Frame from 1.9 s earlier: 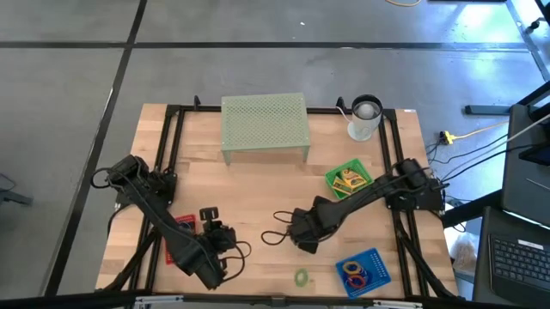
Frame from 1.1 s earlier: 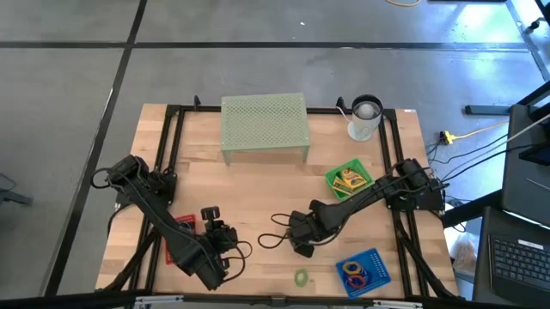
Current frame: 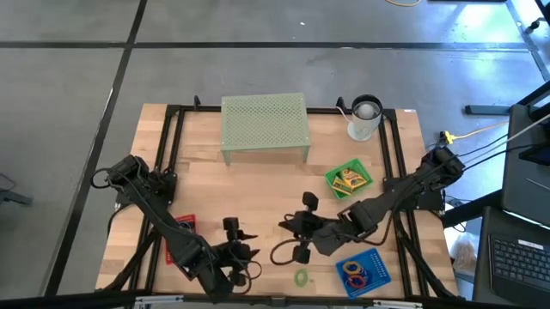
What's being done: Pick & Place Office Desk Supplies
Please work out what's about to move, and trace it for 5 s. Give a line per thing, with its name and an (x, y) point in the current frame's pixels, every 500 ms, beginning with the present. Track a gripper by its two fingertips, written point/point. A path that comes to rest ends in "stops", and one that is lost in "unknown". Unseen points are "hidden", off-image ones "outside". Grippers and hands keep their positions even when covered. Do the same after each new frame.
robot's left gripper: (257, 237)/(259, 249) (270, 224)/(274, 237) (276, 214)/(279, 223) (277, 222)/(277, 223) (277, 222)/(277, 223) (277, 226)/(277, 226) (238, 241)/(238, 241) (182, 240)/(182, 240) (178, 245)/(178, 245) (182, 240)/(182, 240) (183, 242)/(183, 244)
robot's right gripper: (279, 223)/(279, 223) (280, 221)/(280, 221) (280, 219)/(280, 219) (279, 225)/(280, 223) (285, 242)/(285, 227) (296, 259)/(294, 242) (300, 262)/(299, 246) (297, 264)/(296, 249) stops

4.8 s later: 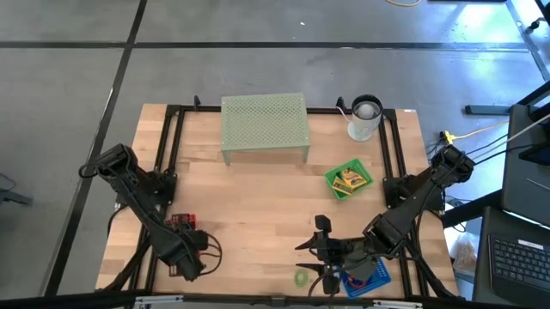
green hair tie: (301, 277) (301, 277) (301, 277) (301, 277) (301, 277) (301, 277) (288, 253) (282, 232) (281, 231) (281, 238) hidden
robot's left gripper: (183, 244)/(183, 244) (183, 241)/(183, 245) (186, 229)/(186, 235) (209, 229)/(210, 235) (217, 232)/(218, 238) (220, 228)/(221, 234) (225, 222)/(227, 228) (231, 214)/(234, 220) stops
robot's right gripper: (296, 265)/(295, 250) (297, 264)/(297, 249) (306, 273)/(307, 260) (305, 278)/(304, 265) (299, 275)/(298, 264) (301, 272)/(300, 269) (294, 255)/(294, 255) (285, 215)/(285, 214) (282, 225)/(282, 224) (295, 236)/(296, 235) (331, 272)/(331, 271)

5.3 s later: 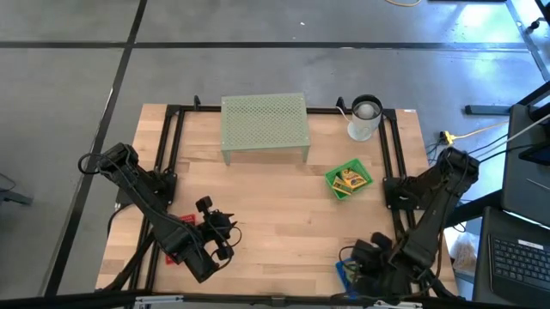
robot's right gripper: (357, 269)/(357, 268) (372, 264)/(373, 262) (374, 271)/(381, 262) (336, 251)/(341, 243) (321, 217)/(328, 210) (330, 204)/(338, 198) (329, 195)/(338, 190) (329, 197)/(337, 192) (329, 198)/(337, 193) (330, 198)/(337, 193) (334, 197)/(335, 196)

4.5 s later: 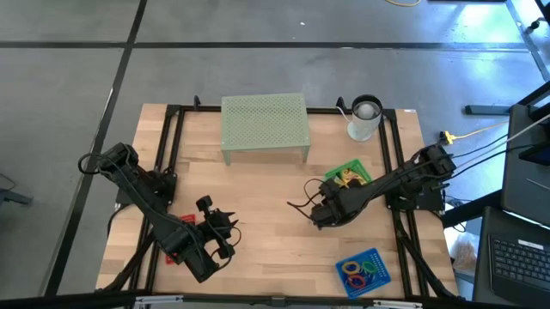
green basket with crayon boxes: (349, 179) (338, 177) (328, 174) (313, 167) (294, 137) (290, 120) (294, 114) stops
robot's right gripper: (330, 198)/(337, 193) (334, 197)/(335, 196) (339, 207)/(339, 206) (317, 192)/(318, 191) (299, 159)/(299, 158) (299, 139)/(299, 137) (302, 129)/(302, 128) (301, 132)/(302, 129) (302, 133)/(304, 122) (315, 160)/(321, 152) (328, 235)/(334, 228)

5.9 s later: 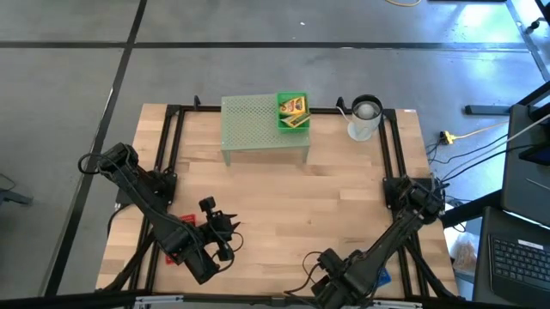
green hair tie: hidden hidden (348, 250) (324, 232) (290, 200) (267, 162) (256, 127) (256, 115) hidden hidden hidden
blue basket with hair ties: (363, 273) (356, 265) (350, 257) (325, 238) (292, 206) (270, 167) (255, 132) (255, 121) stops
robot's left gripper: (237, 216)/(240, 221) (237, 216)/(240, 222) (237, 215)/(240, 221) (237, 216)/(240, 221) (233, 224)/(234, 231) (228, 231)/(230, 237) stops
robot's right gripper: (331, 280)/(341, 272) (336, 280)/(341, 275) (337, 276)/(337, 276) (319, 257)/(319, 256) (291, 232)/(291, 232) (269, 187)/(269, 187) (257, 150)/(257, 150) (256, 140)/(257, 139) (257, 138)/(257, 137) stops

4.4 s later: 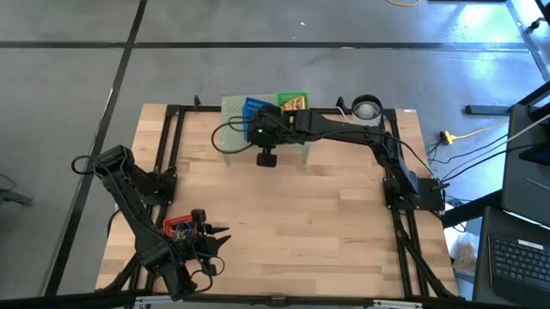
robot's left gripper: (229, 229)/(231, 235) (229, 229)/(231, 235) (229, 229)/(231, 235) (229, 229)/(230, 235) (229, 229)/(230, 235) (229, 230)/(230, 237) (233, 223)/(234, 229) (225, 164)/(227, 169) (229, 134)/(229, 134) (237, 133)/(237, 133) (241, 125)/(241, 125)
robot's right gripper: (257, 138)/(257, 137) (257, 136)/(257, 135) (254, 135)/(254, 135) (254, 135)/(254, 134) (254, 134)/(255, 130) (253, 138)/(255, 129) (263, 137)/(266, 124) (290, 151)/(293, 140) (306, 152)/(308, 141) (316, 157)/(320, 145) (344, 159)/(349, 150)

